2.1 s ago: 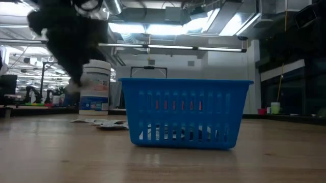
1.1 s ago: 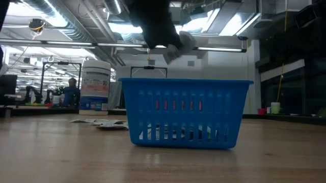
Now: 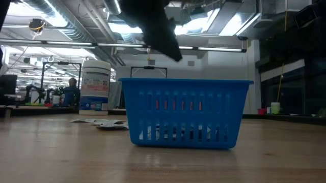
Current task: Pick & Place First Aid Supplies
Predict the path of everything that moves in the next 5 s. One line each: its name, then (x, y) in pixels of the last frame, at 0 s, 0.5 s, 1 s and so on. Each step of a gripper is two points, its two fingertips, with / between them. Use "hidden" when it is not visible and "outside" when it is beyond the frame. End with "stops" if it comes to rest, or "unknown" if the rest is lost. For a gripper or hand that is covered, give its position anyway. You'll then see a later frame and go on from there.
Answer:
large wrapped bandage: (95, 121) (95, 121) (95, 121) (95, 120) (95, 119) (95, 118) (116, 82) (131, 47) (152, 38) (172, 54) (178, 72)
robot's left gripper: (180, 58)/(174, 49) (136, 64)/(126, 62) (118, 96)/(108, 98) (112, 118)/(100, 119) (112, 128)/(103, 129) (117, 124)/(117, 124) (132, 80)/(132, 80) (148, 39)/(148, 39) (169, 29)/(169, 29) (192, 44)/(192, 44) (188, 79)/(188, 79)

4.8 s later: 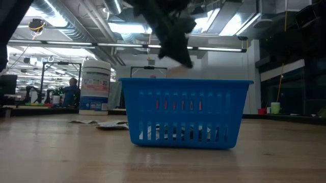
robot's left gripper: (191, 68)/(191, 68) (187, 88)/(187, 88) (183, 90)/(187, 88) (179, 91)/(184, 90) (181, 76)/(184, 74) (160, 67)/(160, 64) (124, 71)/(120, 69) (83, 100)/(75, 99) (85, 114)/(72, 115) (82, 124)/(73, 126) (80, 124)/(80, 124)

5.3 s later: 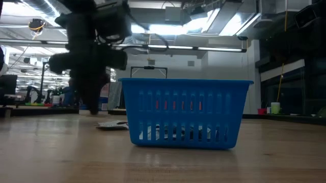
small wrapped bandage: (97, 115) (127, 86) (164, 60) (175, 57) (174, 77) hidden hidden hidden hidden hidden hidden
robot's left gripper: (95, 115)/(95, 115) (132, 89)/(132, 89) (169, 58)/(169, 58) (178, 53)/(178, 53) (176, 75)/(176, 75) (171, 84)/(171, 84) (169, 86)/(171, 86) (177, 75)/(179, 73) (190, 46)/(192, 44) (179, 41)/(177, 39) (154, 42)/(150, 39)

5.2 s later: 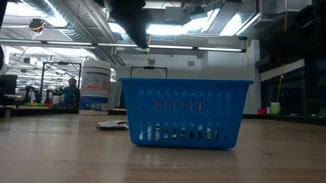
white packet with dark print: (115, 124) (115, 124) (115, 124) (115, 124) (115, 124) (115, 124) (115, 122) (114, 118) (115, 116) (117, 116) (122, 105)
grey-white sachet: (115, 127) (115, 127) (115, 127) (115, 127) (115, 127) (115, 127) (115, 126) (116, 124) (118, 122) (120, 124) (121, 126)
robot's left gripper: (145, 48)/(140, 46) (135, 63)/(130, 63) (126, 80)/(119, 81) (123, 87)/(116, 90) (120, 100)/(111, 102) (124, 103)/(116, 105) (123, 112)/(115, 115) (119, 114)/(110, 117) (120, 126)/(115, 129) (115, 132)/(115, 132) (125, 109)/(125, 109)

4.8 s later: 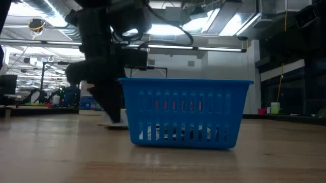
white packet with dark print: (118, 117) (128, 87) (167, 38) (176, 23) (181, 23) (191, 62) (205, 115) stops
robot's left gripper: (117, 122)/(117, 122) (135, 91)/(135, 91) (175, 33)/(175, 33) (175, 24)/(175, 23) (185, 14)/(185, 14) (181, 43)/(181, 43) (187, 50)/(183, 37) (150, 29)/(143, 19) (109, 59)/(98, 53) (106, 78)/(95, 76) (116, 87)/(108, 88)

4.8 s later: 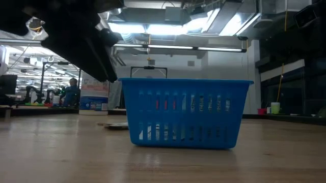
grey-white sachet: (121, 126) (121, 126) (121, 125) (113, 127) (69, 136) (13, 148) (1, 151) (1, 151) (1, 149) (5, 146) (126, 11)
robot's left gripper: (114, 80)/(105, 80) (116, 104)/(108, 107) (119, 128)/(112, 133) (111, 139)/(107, 141) (109, 126)/(109, 126) (101, 103)/(94, 101) (51, 98)/outside (31, 132)/outside outside outside (137, 9)/(137, 9)

